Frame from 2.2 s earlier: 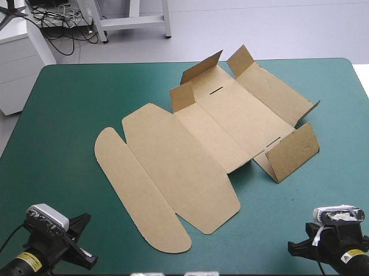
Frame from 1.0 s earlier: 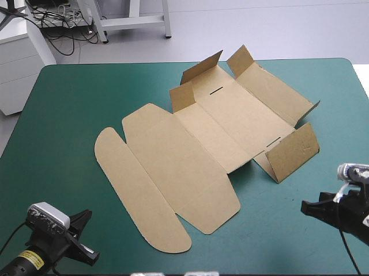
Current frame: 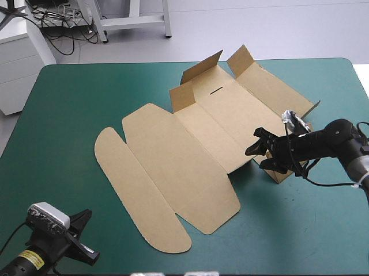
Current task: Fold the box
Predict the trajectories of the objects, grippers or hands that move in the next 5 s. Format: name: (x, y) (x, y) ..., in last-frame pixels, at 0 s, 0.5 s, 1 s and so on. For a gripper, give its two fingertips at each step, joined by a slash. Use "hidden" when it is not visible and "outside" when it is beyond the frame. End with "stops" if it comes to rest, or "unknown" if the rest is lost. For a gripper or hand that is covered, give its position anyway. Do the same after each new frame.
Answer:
brown cardboard box: (202, 148) (202, 148) (198, 150) (205, 155) (220, 163) (219, 172) (191, 181) (182, 198) stops
right gripper: (260, 166)/(246, 153) (251, 168)/(243, 159) (245, 167)/(241, 162) (258, 158)/(254, 156) (269, 142)/(266, 142) (253, 126)/(249, 127) (209, 124)/(208, 127) (187, 134)/(187, 137) (186, 131)/(185, 138) (224, 88)/(216, 100) (274, 131)/(271, 136)

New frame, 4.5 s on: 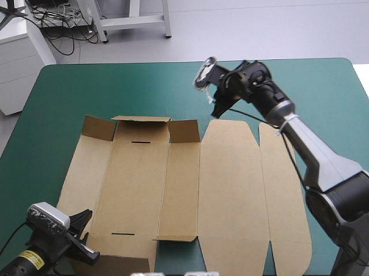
left gripper: (88, 209)/(92, 212) (88, 210)/(92, 212) (88, 210)/(92, 212) (91, 187)/(95, 189) (67, 136)/(70, 138) outside outside outside (62, 173)/(58, 191) (68, 177)/(64, 193) (79, 177)/(75, 192)
right gripper: (224, 87)/(216, 99) (274, 132)/(271, 136) (324, 176)/(325, 173) (317, 191)/(319, 188) (313, 193)/(316, 189) (314, 193)/(317, 189) (314, 193)/(317, 189) (313, 193)/(316, 189) stops

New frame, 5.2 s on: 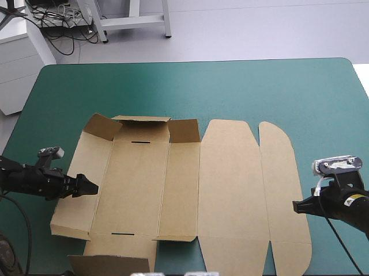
brown cardboard box: (183, 199) (184, 199) (184, 199) (181, 194) (186, 187) (205, 180) (214, 185) (222, 189) (224, 190) (227, 190) (229, 190)
left gripper: (82, 177)/(78, 191) (87, 182)/(85, 188) (93, 186)/(91, 190) (90, 177)/(87, 180) (97, 157)/(95, 158) (136, 115)/(134, 112) (173, 106)/(173, 102) (189, 106)/(189, 103) (193, 108)/(194, 105) (198, 110)/(199, 107) (201, 111)/(201, 107)
right gripper: (311, 191)/(314, 188) (311, 191)/(314, 188) (311, 191)/(314, 188) (311, 191)/(314, 188) (311, 191)/(314, 188) (311, 191)/(314, 188) (311, 191)/(314, 188) (309, 190)/(312, 186) (304, 189)/(306, 185) (298, 188)/(300, 183) (296, 165)/(298, 160)

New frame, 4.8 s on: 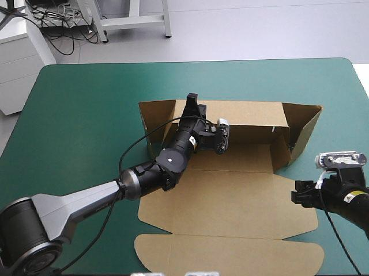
right gripper: (295, 187)/(297, 182) (297, 141)/(299, 136) (298, 95)/(300, 91) (290, 101)/(293, 99) (291, 116)/(294, 113) (287, 135)/(289, 131) (281, 150)/(284, 144) (276, 155)/(282, 146) (271, 153)/(281, 141) (268, 144)/(281, 139) (271, 140)/(278, 139)

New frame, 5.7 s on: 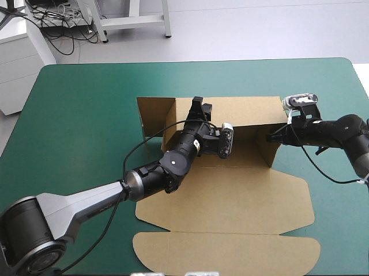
brown cardboard box: (224, 187) (235, 184) (237, 182) (222, 186) (219, 187) (212, 169) (212, 170) (212, 170) (211, 169) (208, 161) (209, 148)
left gripper: (206, 121)/(209, 105) (224, 141)/(230, 111) (206, 127)/(198, 95) (60, 82)/(50, 80) (60, 112)/(57, 110) (67, 117)/(65, 115) (64, 119)/(62, 117) (64, 121)/(62, 119) (62, 123)/(60, 121) (60, 137)/(58, 133) (84, 128)/(83, 124)
right gripper: (271, 140)/(276, 139) (272, 134)/(277, 132) (276, 125)/(280, 124) (275, 126)/(279, 125) (260, 124)/(264, 123) (255, 116)/(260, 115) (268, 92)/(284, 91) (251, 114)/(268, 115) (251, 126)/(258, 124) (251, 120)/(256, 119) (257, 105)/(262, 104)

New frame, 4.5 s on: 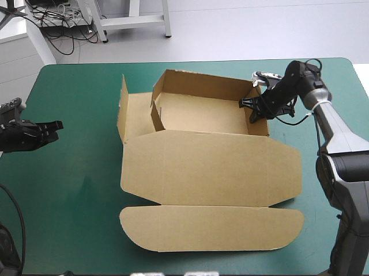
brown cardboard box: (208, 162) (209, 149) (208, 141) (201, 150) (187, 166) (177, 172) (167, 179) (162, 182) (173, 179) (190, 177) (192, 185)
left gripper: (58, 138)/(56, 134) (83, 129)/(81, 125) (104, 121)/(104, 116) (114, 114)/(114, 110) (114, 113)/(113, 109) (113, 121)/(112, 117) (112, 129)/(110, 125) (108, 131)/(105, 128) (118, 126)/(114, 125) (141, 123)/(137, 123) (149, 130)/(145, 130)
right gripper: (251, 121)/(256, 120) (257, 106)/(262, 105) (260, 97)/(265, 96) (250, 102)/(255, 101) (231, 111)/(235, 110) (217, 115)/(222, 114) (203, 118)/(208, 118) (199, 120)/(204, 120) (213, 120)/(218, 120) (234, 122)/(238, 122) (238, 134)/(241, 134)

